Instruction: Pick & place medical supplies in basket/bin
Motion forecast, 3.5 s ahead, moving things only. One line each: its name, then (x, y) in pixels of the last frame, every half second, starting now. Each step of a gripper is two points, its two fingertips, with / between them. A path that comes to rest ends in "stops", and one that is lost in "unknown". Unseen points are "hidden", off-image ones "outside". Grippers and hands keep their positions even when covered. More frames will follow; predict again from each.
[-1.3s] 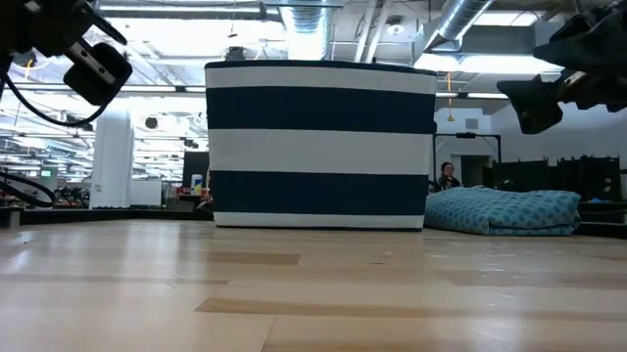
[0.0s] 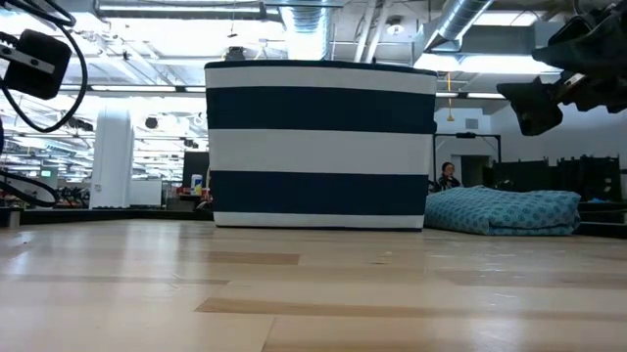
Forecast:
robot's left gripper: outside outside outside (49, 44)/(49, 44) (59, 49)/(59, 49) stops

